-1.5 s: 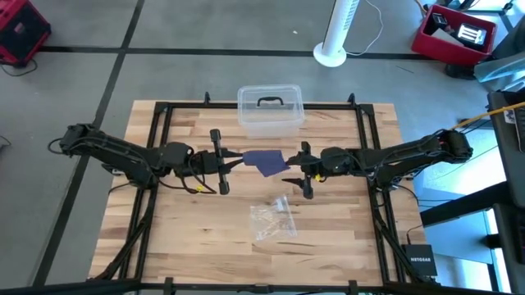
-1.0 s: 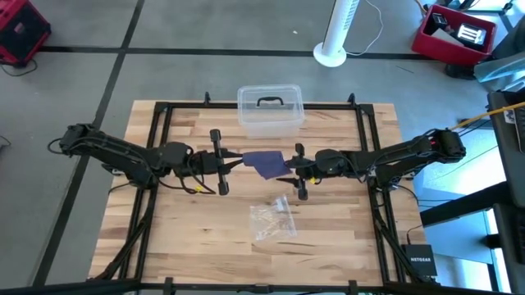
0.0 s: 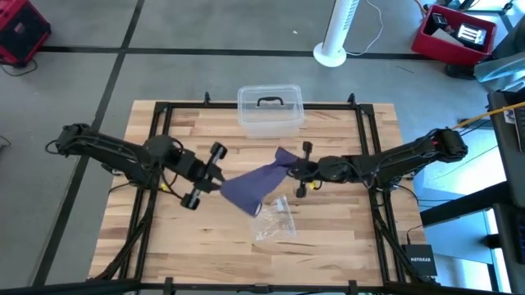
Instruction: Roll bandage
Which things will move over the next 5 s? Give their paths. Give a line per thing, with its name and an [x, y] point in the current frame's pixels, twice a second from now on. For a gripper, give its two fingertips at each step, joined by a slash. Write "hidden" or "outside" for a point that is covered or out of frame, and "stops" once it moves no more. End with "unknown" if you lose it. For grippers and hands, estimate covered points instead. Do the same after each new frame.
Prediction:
purple bandage: [256, 184] [256, 177] [256, 170] [259, 151] [252, 146] [251, 149] [252, 151] [253, 152] [256, 159] [258, 164] [259, 163]
robot's left gripper: [230, 192]/[230, 192] [228, 196]/[227, 196] [223, 202]/[223, 202] [232, 141]/[232, 142] [238, 141]/[238, 141] [238, 141]/[238, 142] [238, 142]/[238, 142] [237, 143]/[237, 143] [236, 129]/[236, 129] [242, 141]/[242, 141] [251, 178]/[251, 179]
robot's right gripper: [280, 165]/[280, 165] [306, 127]/[306, 127] [301, 132]/[301, 132] [282, 158]/[282, 158] [277, 161]/[279, 154] [272, 168]/[273, 158] [265, 171]/[266, 160] [258, 169]/[258, 165] [265, 196]/[265, 195] [262, 192]/[262, 192] [257, 131]/[257, 131]

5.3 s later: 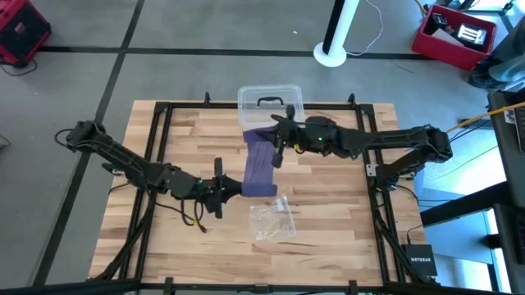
purple bandage: [259, 163] [259, 171] [260, 189] [259, 176] [260, 171] [262, 181] [262, 170] [262, 167] [261, 167] [261, 167] [262, 171]
robot's left gripper: [248, 189]/[248, 189] [249, 185]/[249, 185] [251, 189]/[251, 189] [248, 173]/[248, 174] [249, 170]/[249, 170] [250, 185]/[250, 185] [249, 168]/[249, 168] [250, 166]/[250, 166] [250, 166]/[250, 166] [248, 165]/[248, 165] [247, 158]/[247, 158]
robot's right gripper: [257, 128]/[257, 128] [256, 153]/[260, 144] [262, 166]/[266, 151] [282, 172]/[283, 157] [270, 176]/[271, 161] [269, 163]/[269, 162] [270, 162]/[270, 162] [269, 167]/[271, 155] [266, 174]/[267, 163] [266, 175]/[266, 174] [268, 194]/[268, 194]

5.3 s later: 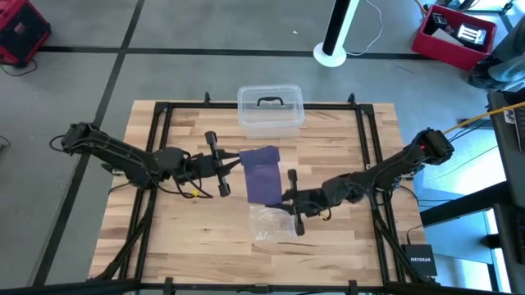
purple bandage: [262, 174] [261, 175] [260, 174] [261, 174] [261, 178] [261, 185] [260, 194] [260, 199] [260, 202] [260, 197] [258, 196]
robot's left gripper: [248, 156]/[248, 156] [249, 163]/[249, 163] [251, 180]/[251, 180] [250, 181]/[250, 181] [250, 182]/[250, 183] [250, 192]/[250, 193] [251, 196]/[251, 196] [250, 200]/[250, 200] stops
robot's right gripper: [266, 206]/[266, 206] [261, 200]/[261, 200] [255, 163]/[255, 163] [259, 160]/[260, 157] [263, 157]/[267, 145] [268, 185]/[267, 169] [264, 198]/[262, 183] [260, 205]/[256, 192] [259, 199]/[258, 196] [264, 188]/[264, 187] [257, 183]/[257, 182]

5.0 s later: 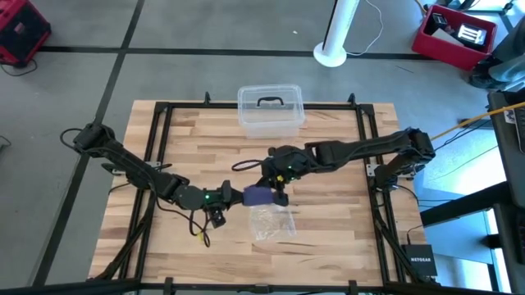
purple bandage: [258, 196] [258, 205] [262, 193] [264, 182] [265, 179] [265, 182] [265, 184] [265, 186] [264, 195] stops
robot's left gripper: [249, 200]/[249, 200] [249, 201]/[249, 201] [252, 189]/[252, 189] [254, 180]/[254, 180] [254, 176]/[255, 176] [254, 179]/[254, 179] [256, 184]/[256, 185] [258, 190]/[258, 191] stops
robot's right gripper: [257, 183]/[257, 182] [263, 182]/[263, 168] [287, 179]/[287, 163] [285, 185]/[289, 169] [268, 178]/[272, 162] [270, 162]/[275, 146] [268, 201]/[267, 184] [259, 199]/[259, 182] [262, 203]/[261, 186] stops

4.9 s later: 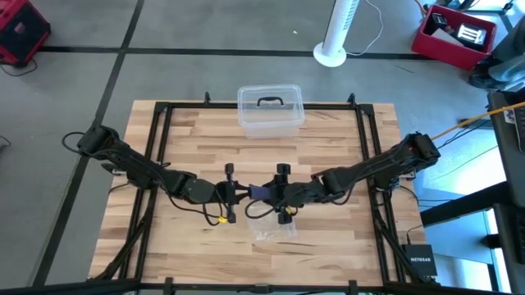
purple bandage: [263, 193] [263, 192] [300, 189] [317, 189] [321, 191] [322, 191] [322, 191] [321, 191] [320, 191] [316, 194] [314, 198]
robot's left gripper: [256, 191]/[256, 192] [256, 192]/[256, 194] [255, 191]/[257, 198] [268, 203]/[269, 209] [267, 200]/[268, 206] [263, 203]/[264, 209] [262, 205]/[263, 211] [261, 206]/[262, 212] [263, 206]/[264, 212] [263, 207]/[264, 212] [259, 204]/[259, 211]
robot's right gripper: [263, 200]/[263, 186] [265, 196]/[265, 190] [310, 193]/[311, 188] [321, 197]/[325, 187] [306, 210]/[310, 194] [288, 214]/[293, 201] [282, 214]/[285, 206] [285, 216]/[287, 210] [281, 214]/[286, 203] [279, 220]/[281, 214] [279, 214]/[280, 213]

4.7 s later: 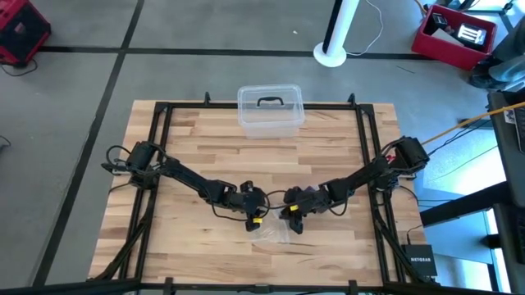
robot's left gripper: [263, 206]/[264, 212] [263, 199]/[263, 206] [270, 198]/[270, 204] [269, 201]/[269, 202] [271, 201]/[271, 202] [270, 200]/[271, 203] [271, 201]/[271, 201] [272, 203]/[272, 203] stops
robot's right gripper: [279, 217]/[280, 214] [278, 211]/[278, 211] [276, 210]/[276, 210] [277, 209]/[277, 209] [277, 208]/[277, 208] [277, 208]/[277, 208] [278, 210]/[278, 209] [275, 203]/[277, 197] [274, 208]/[275, 204] [274, 207]/[275, 200] [273, 207]/[274, 199]

